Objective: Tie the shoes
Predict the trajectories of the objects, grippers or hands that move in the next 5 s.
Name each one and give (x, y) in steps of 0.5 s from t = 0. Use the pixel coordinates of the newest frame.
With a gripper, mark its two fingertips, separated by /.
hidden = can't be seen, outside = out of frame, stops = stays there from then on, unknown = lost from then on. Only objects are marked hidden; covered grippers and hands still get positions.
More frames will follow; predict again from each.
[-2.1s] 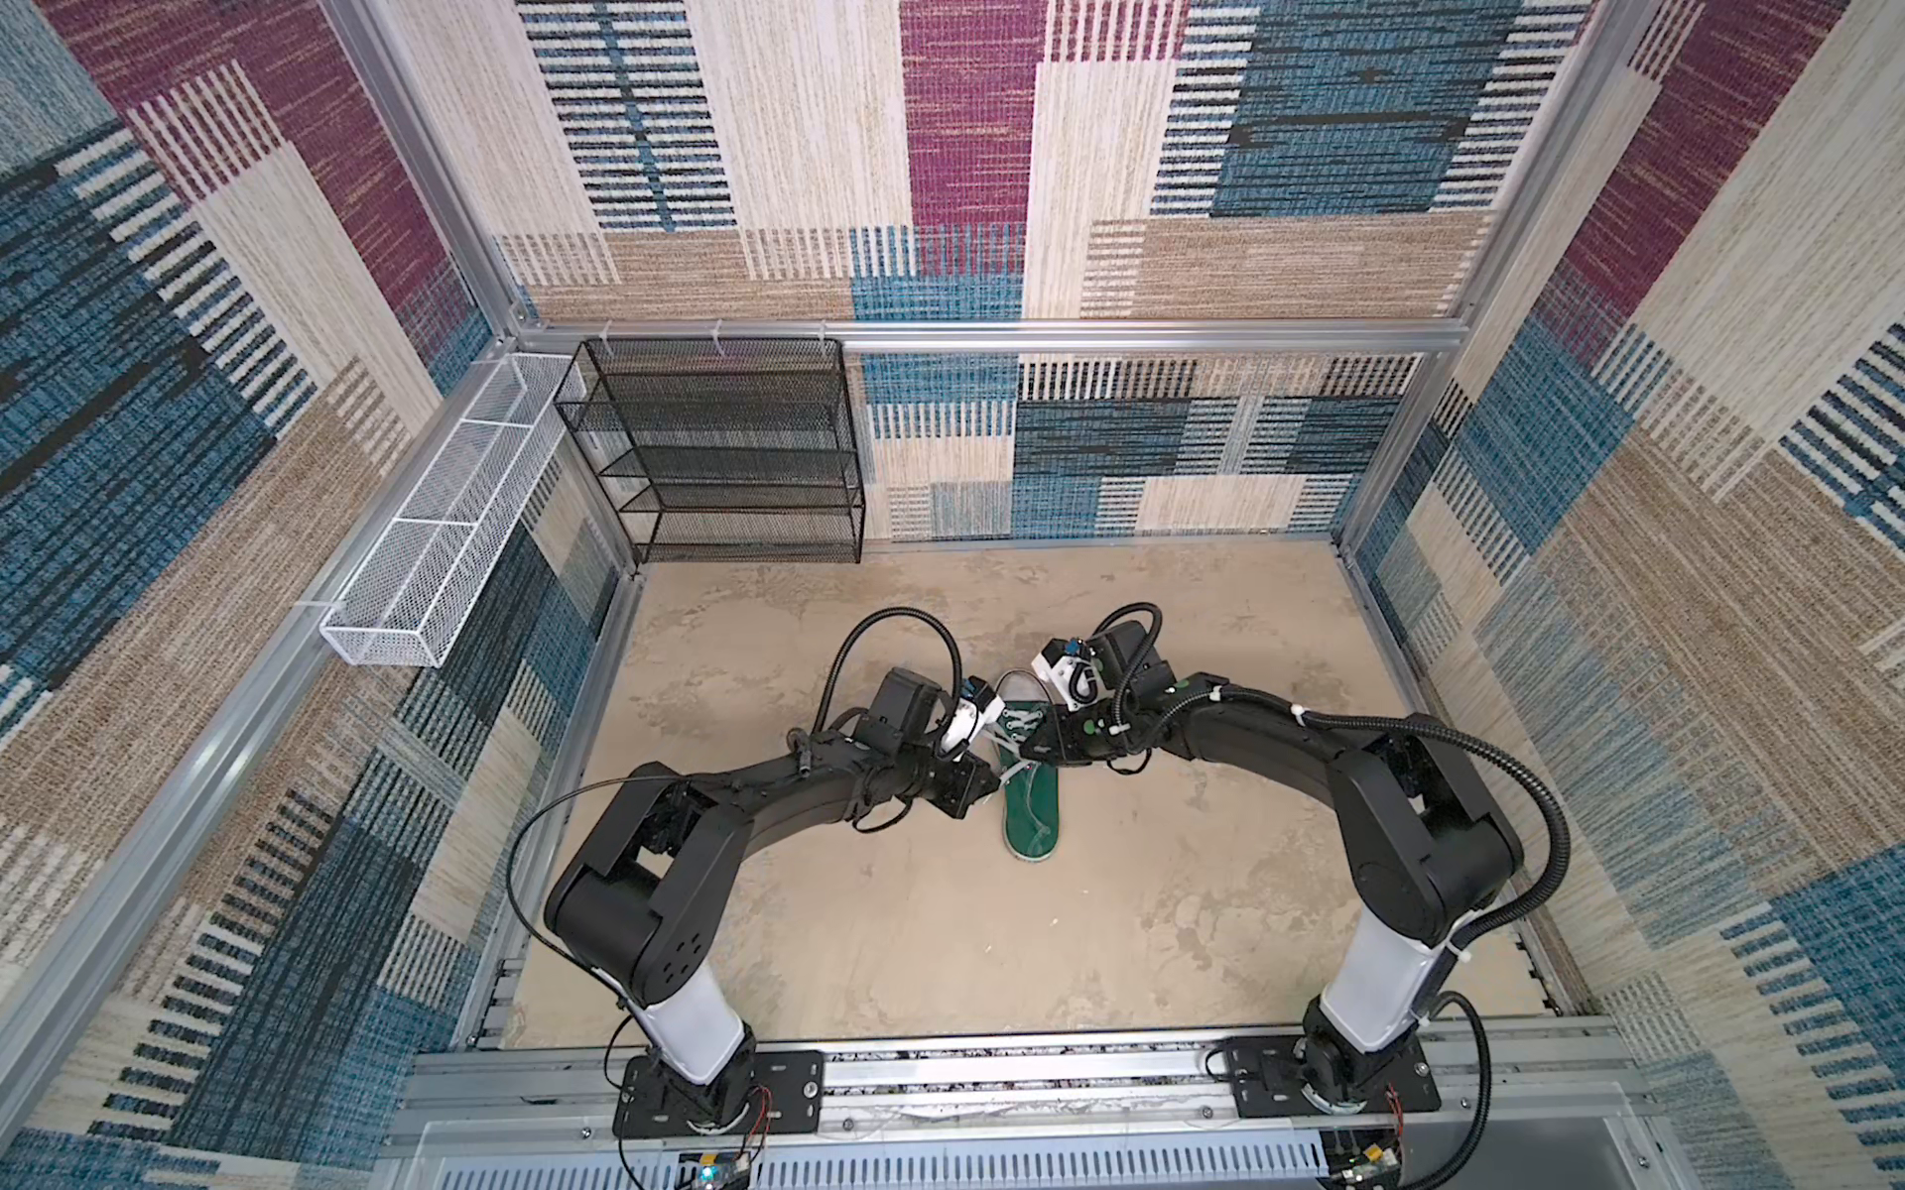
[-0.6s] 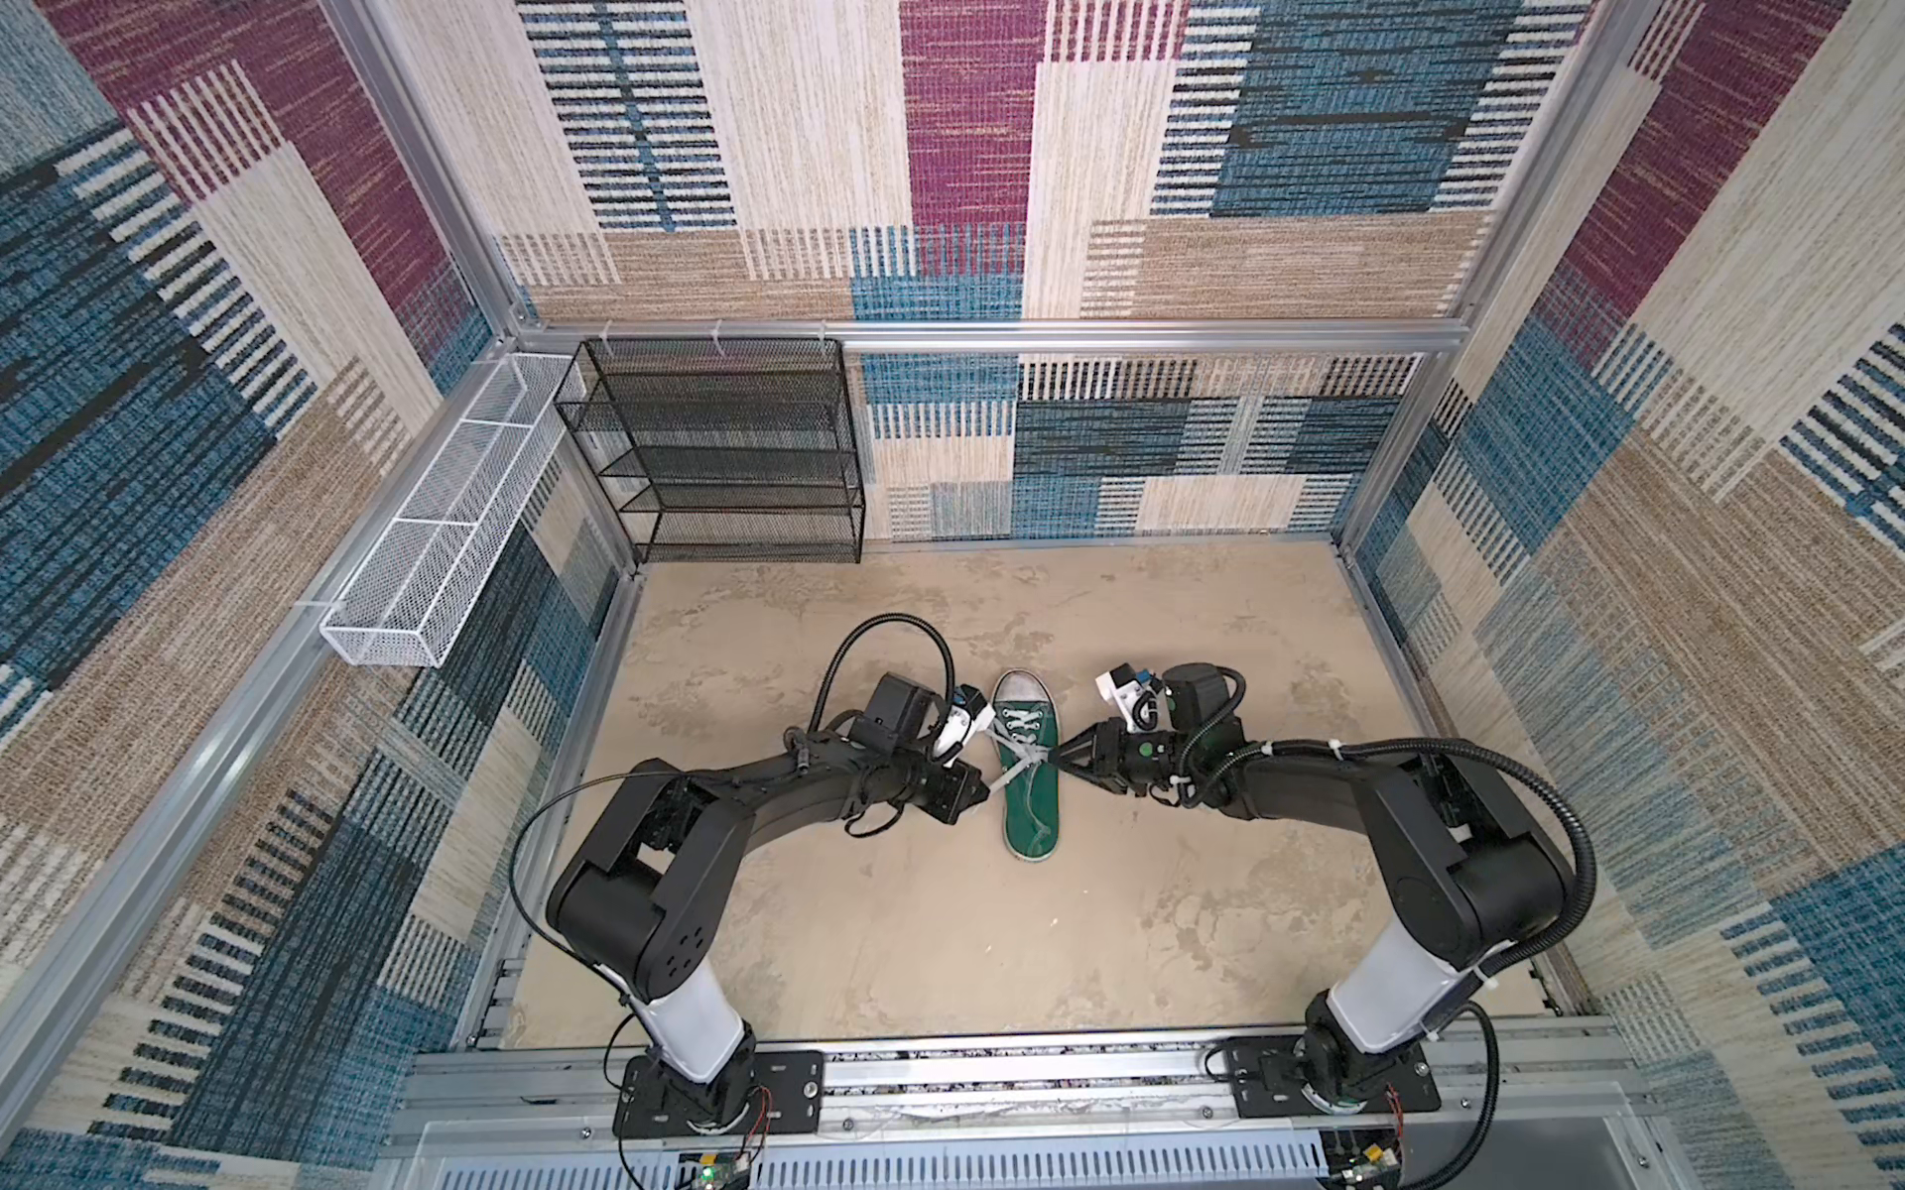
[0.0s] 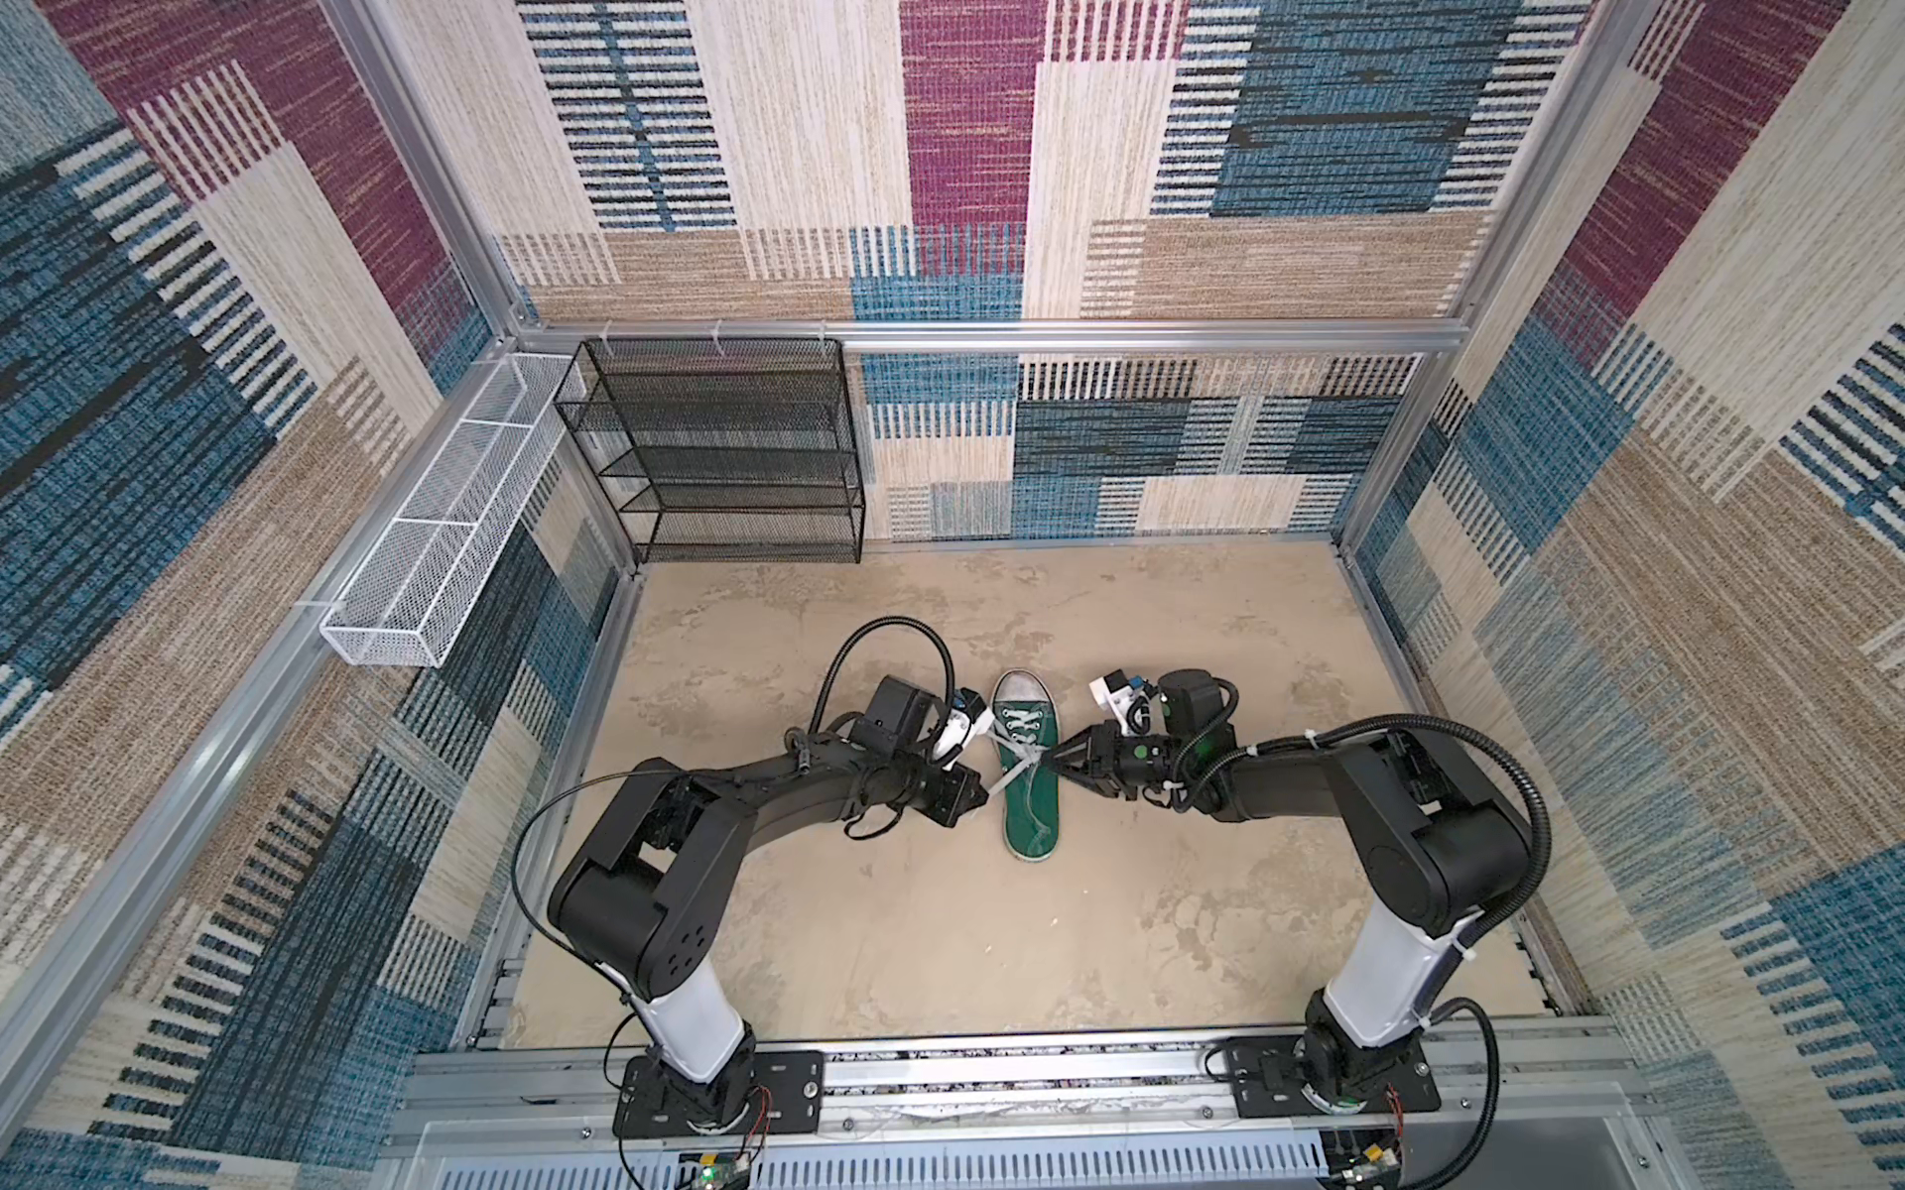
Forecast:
robot's left gripper: (985, 800)/(985, 800) (984, 799)/(984, 799) (982, 800)/(982, 800) (953, 754)/(982, 764) (976, 718)/(1010, 724) (977, 691)/(995, 732) (1007, 730)/(1000, 770) (1012, 724)/(1004, 756) (1011, 740)/(1008, 747) stops

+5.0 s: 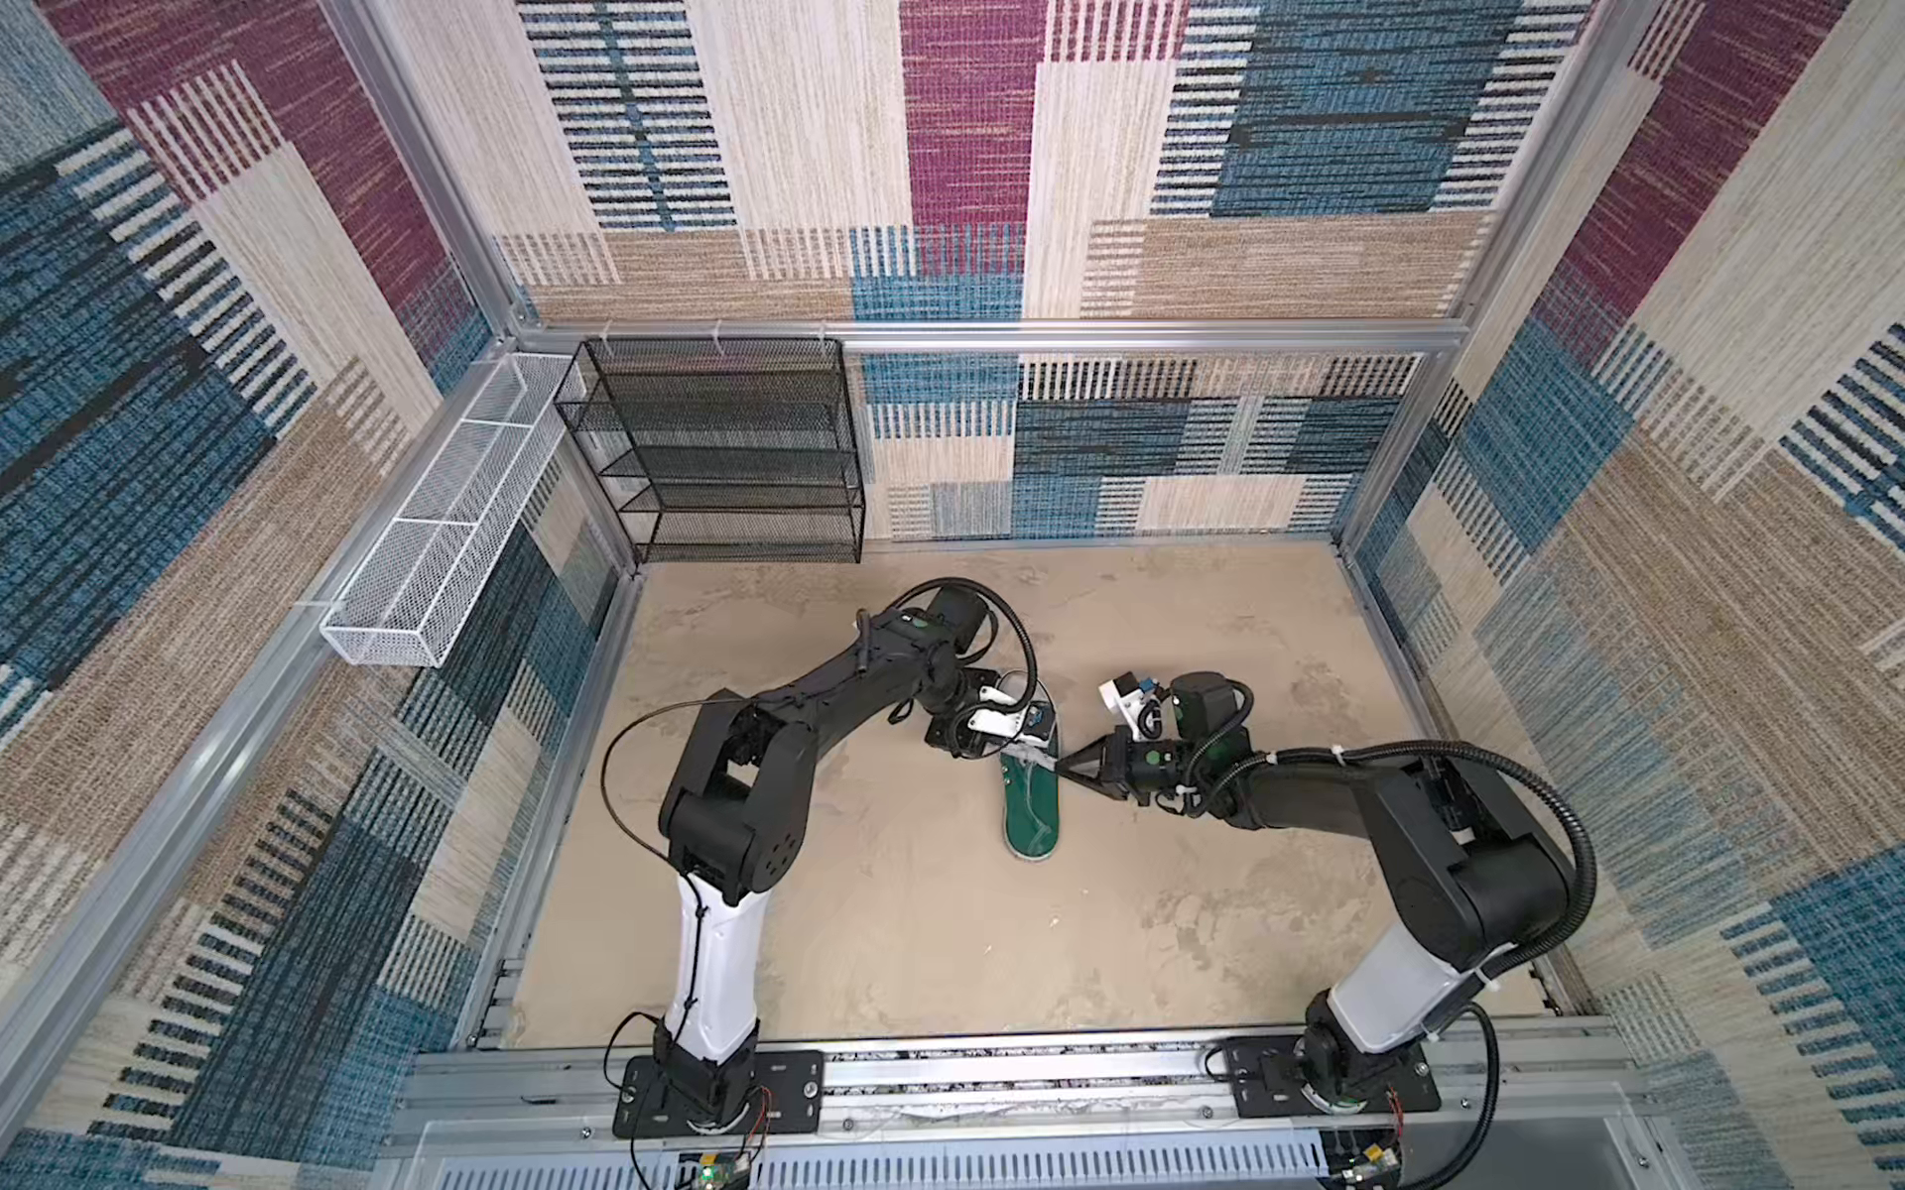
robot's left gripper: (997, 741)/(997, 741) (997, 739)/(997, 739) (997, 739)/(997, 739) (990, 739)/(990, 739) (985, 734)/(985, 734) (986, 723)/(983, 737) (977, 699)/(978, 730) (1002, 735)/(1004, 755) stops
robot's right gripper: (1056, 768)/(1057, 768) (1046, 757)/(1053, 764) (1045, 756)/(1045, 756) (1058, 778)/(1059, 778) (1067, 793)/(1067, 793) (1062, 783)/(1070, 790) (1085, 758)/(1098, 766) (1059, 733)/(1067, 736) (1025, 740)/(1030, 742) stops

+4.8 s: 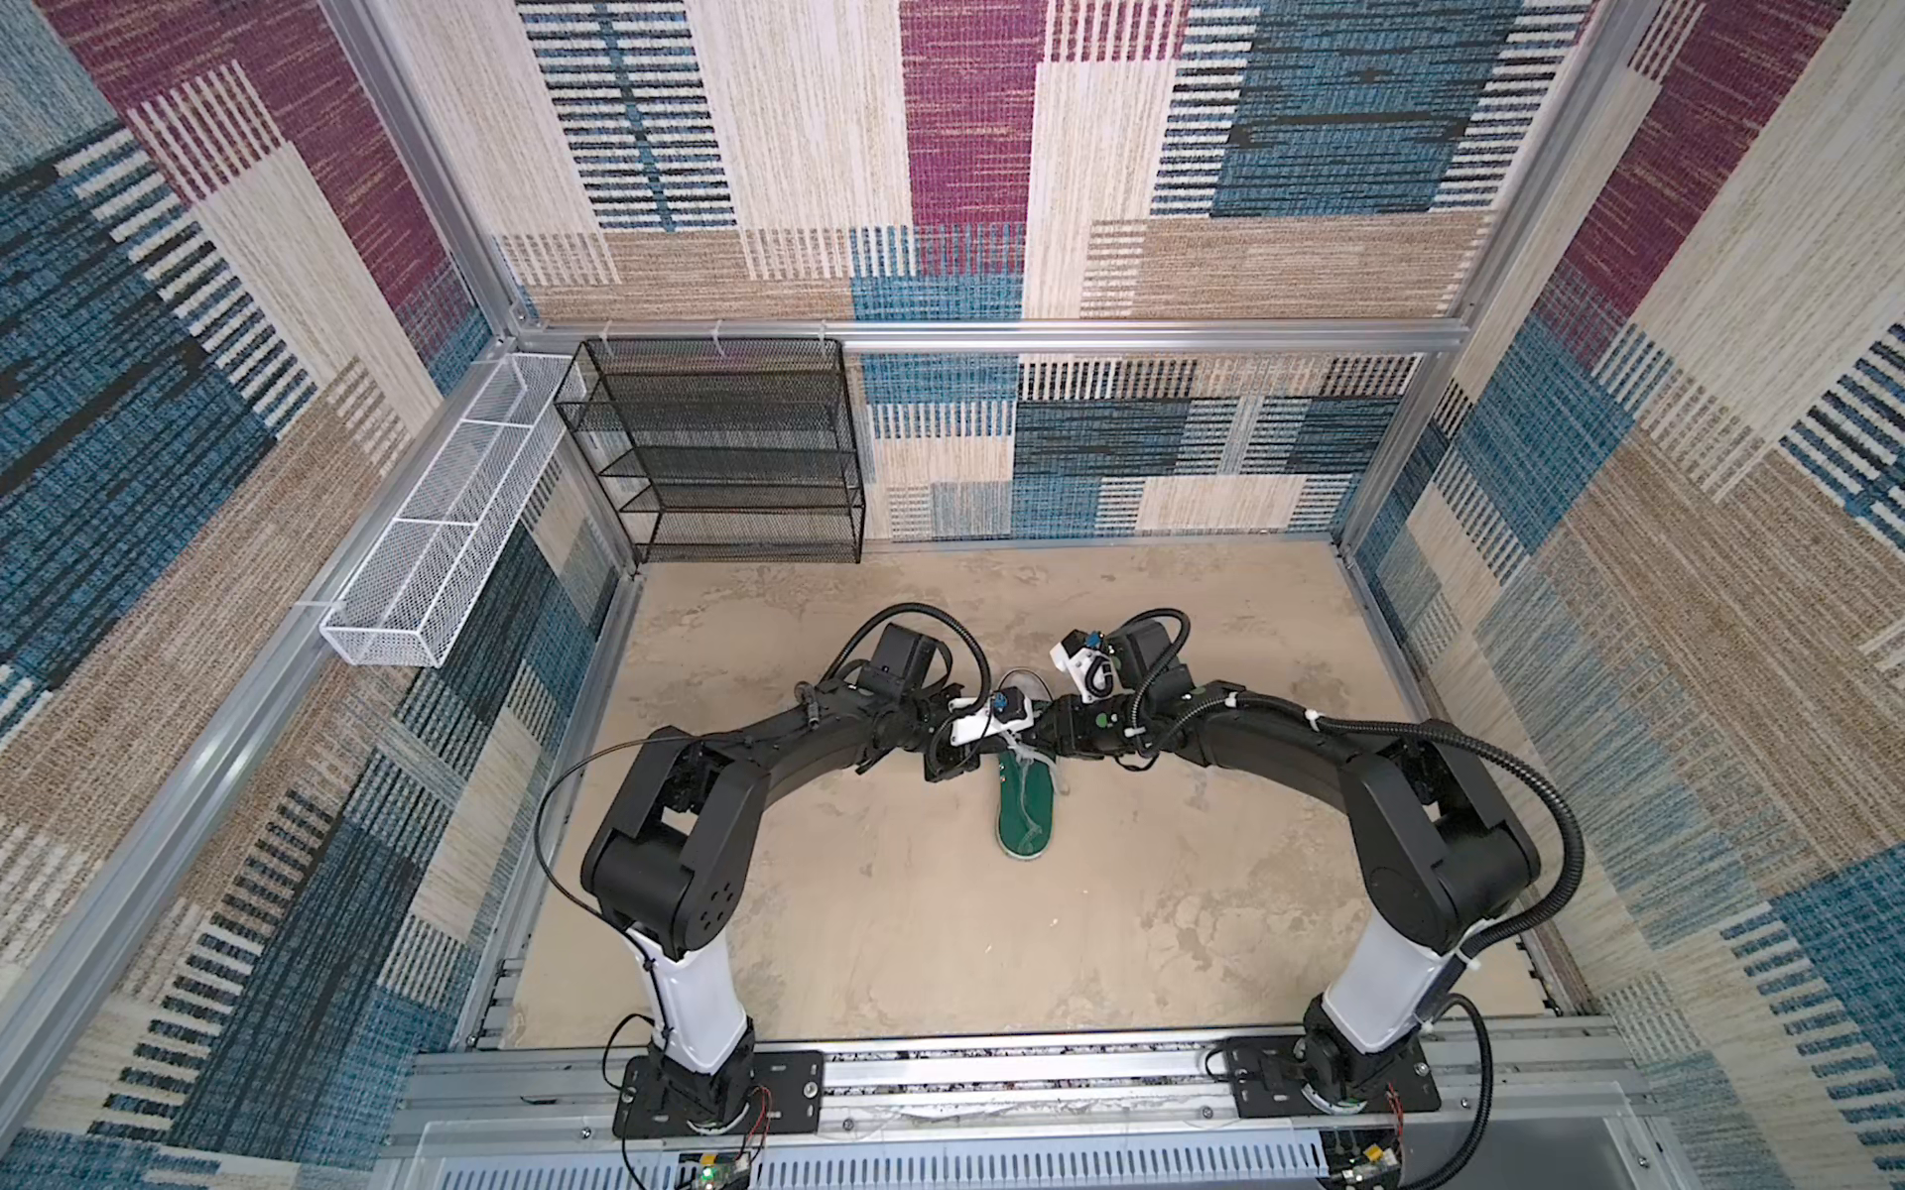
robot's left gripper: (1004, 748)/(1004, 748) (1001, 746)/(1001, 746) (996, 747)/(996, 747) (971, 751)/(971, 751) (952, 742)/(957, 761) (958, 699)/(965, 736) (971, 692)/(975, 730) (980, 694)/(982, 732) (1001, 715)/(996, 749) (1007, 731)/(1001, 754) (999, 742)/(999, 742)

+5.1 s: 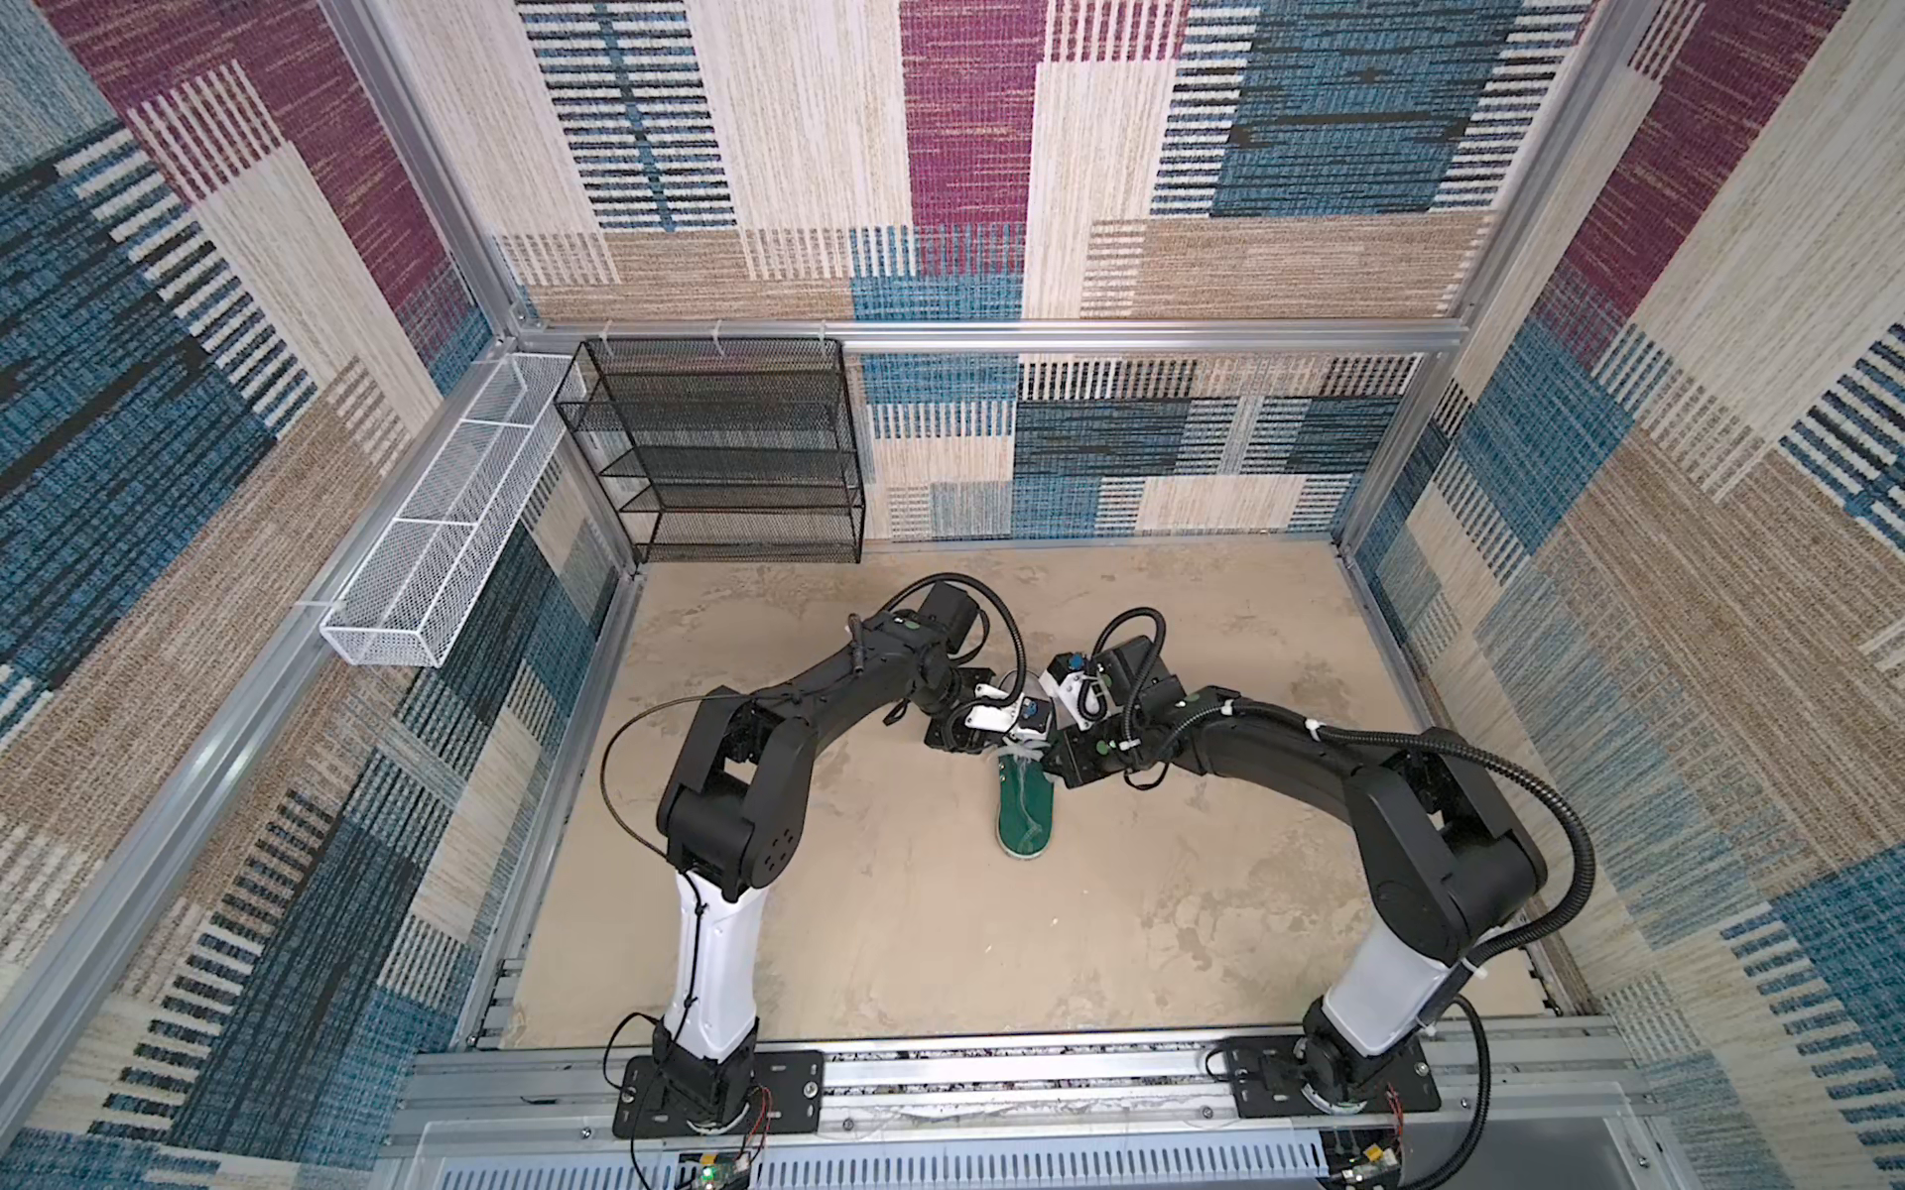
robot's left gripper: (999, 740)/(999, 741) (996, 738)/(996, 738) (993, 734)/(993, 735) (986, 679)/(980, 752) (969, 730)/(975, 772) (992, 733)/(995, 751) (982, 758)/(982, 759) (981, 732)/(986, 761) (991, 744)/(991, 745) (984, 751)/(985, 751) (970, 759)/(970, 759)
robot's right gripper: (1043, 765)/(1043, 765) (1053, 776)/(1053, 776) (1062, 776)/(1062, 776) (1060, 766)/(1085, 761) (1042, 745)/(1060, 736) (1018, 735)/(1034, 723) (1011, 743)/(1025, 731) stops

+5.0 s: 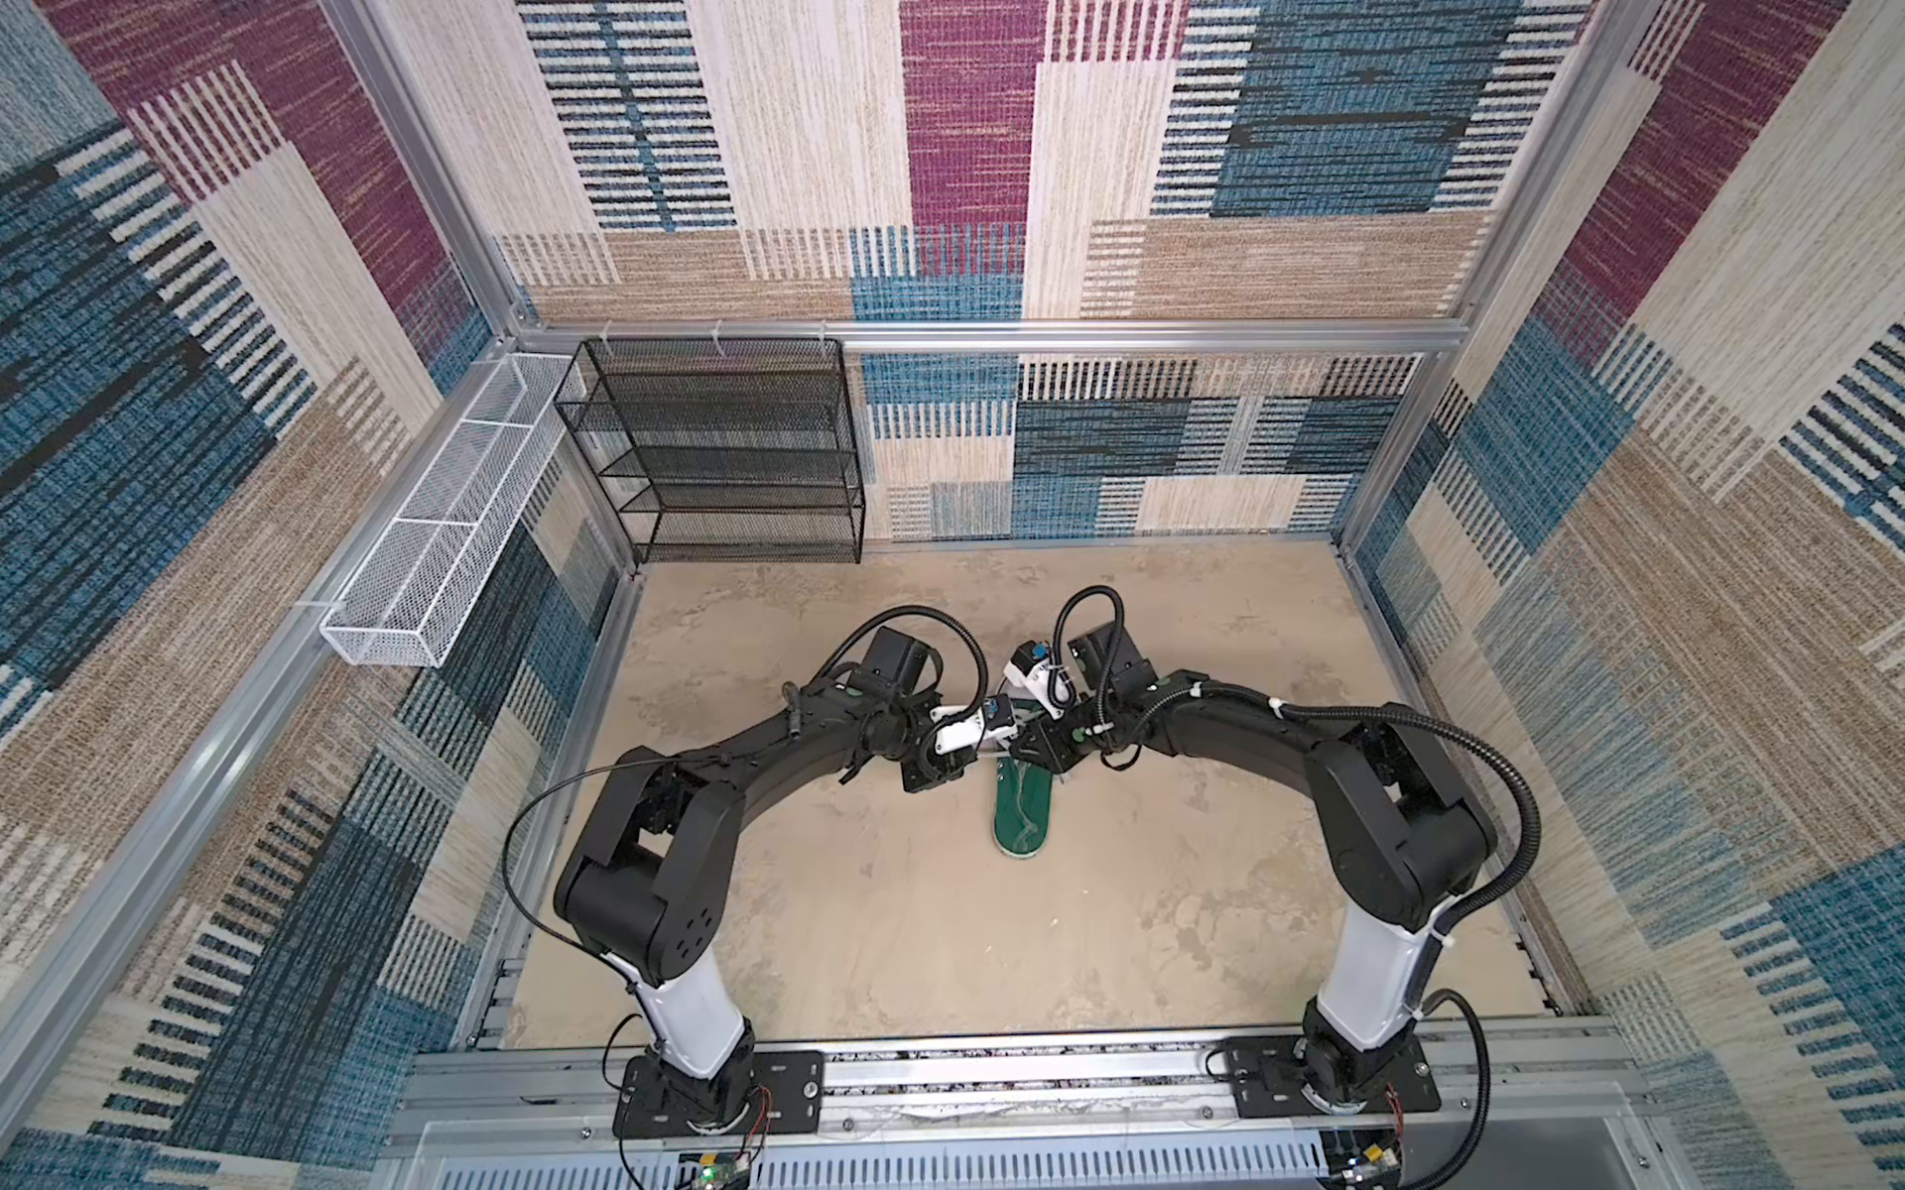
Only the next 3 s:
robot's left gripper: (971, 759)/(971, 759) (960, 765)/(961, 765) (929, 714)/(950, 765) (877, 703)/(936, 744) (756, 720)/(836, 730) (695, 743)/(775, 733) (710, 735)/(784, 729)
robot's right gripper: (1015, 751)/(1023, 745) (1017, 751)/(1027, 744) (1033, 727)/(1052, 719) (1137, 680)/(1196, 679) (1231, 709)/(1307, 720) (1252, 705)/(1330, 719) (1233, 696)/(1308, 702)

